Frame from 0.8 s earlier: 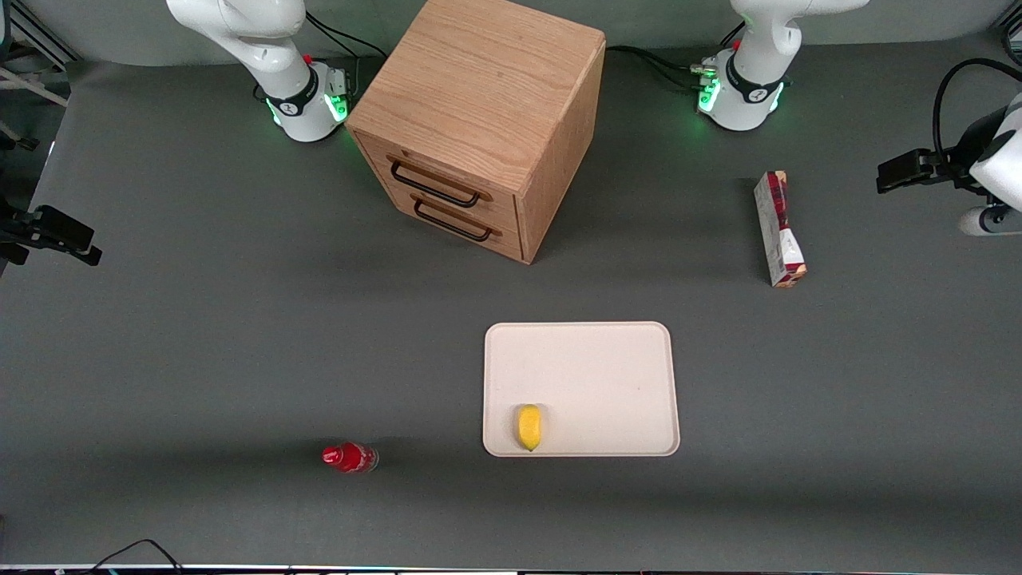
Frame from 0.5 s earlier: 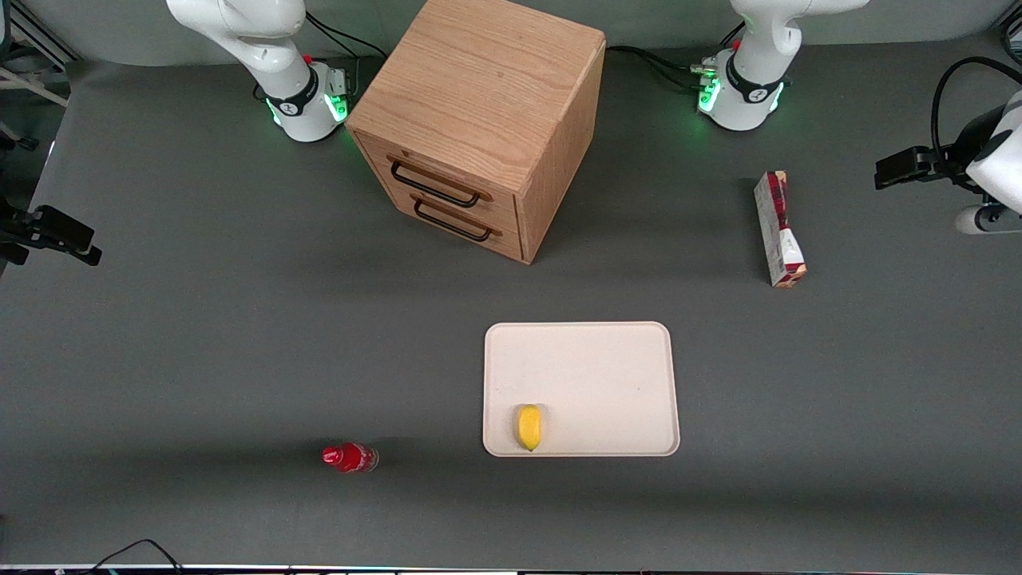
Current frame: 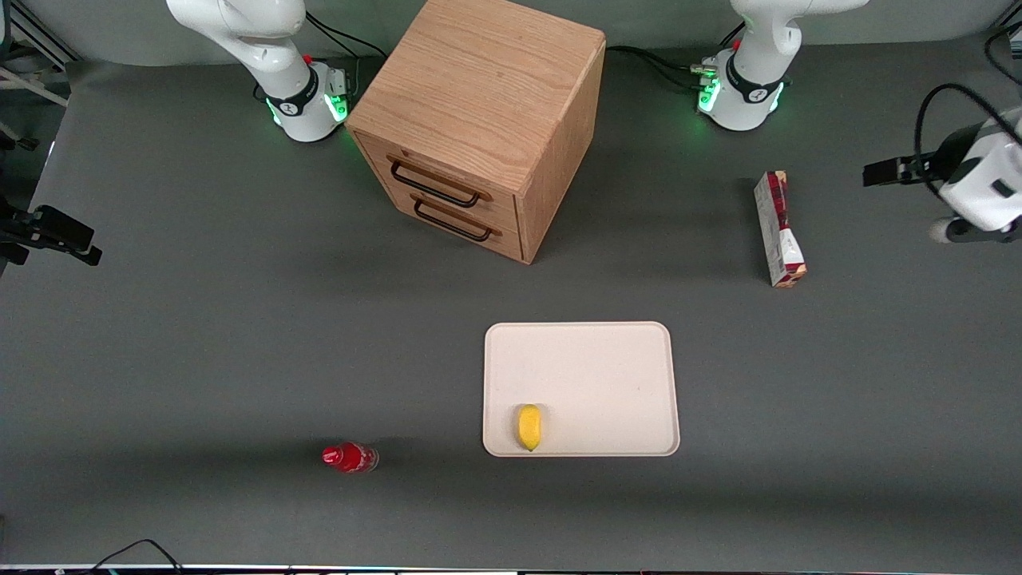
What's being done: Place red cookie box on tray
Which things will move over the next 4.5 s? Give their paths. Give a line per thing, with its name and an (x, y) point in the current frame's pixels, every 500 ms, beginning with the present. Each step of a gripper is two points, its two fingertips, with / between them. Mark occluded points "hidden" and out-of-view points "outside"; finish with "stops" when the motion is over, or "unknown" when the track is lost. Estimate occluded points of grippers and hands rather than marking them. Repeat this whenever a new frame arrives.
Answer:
red cookie box: (779, 228) (779, 228) (779, 228) (779, 228) (816, 233) (852, 248) (753, 305) (673, 366) (655, 376) (653, 377)
gripper: (867, 179)/(932, 173) (788, 209)/(837, 207) (760, 217)/(802, 218) (771, 225)/(790, 225) (797, 231)/(799, 231) (858, 239)/(862, 239) (738, 297)/(742, 296) (671, 363)/(673, 363) (650, 372)/(660, 371) (656, 363)/(701, 357)

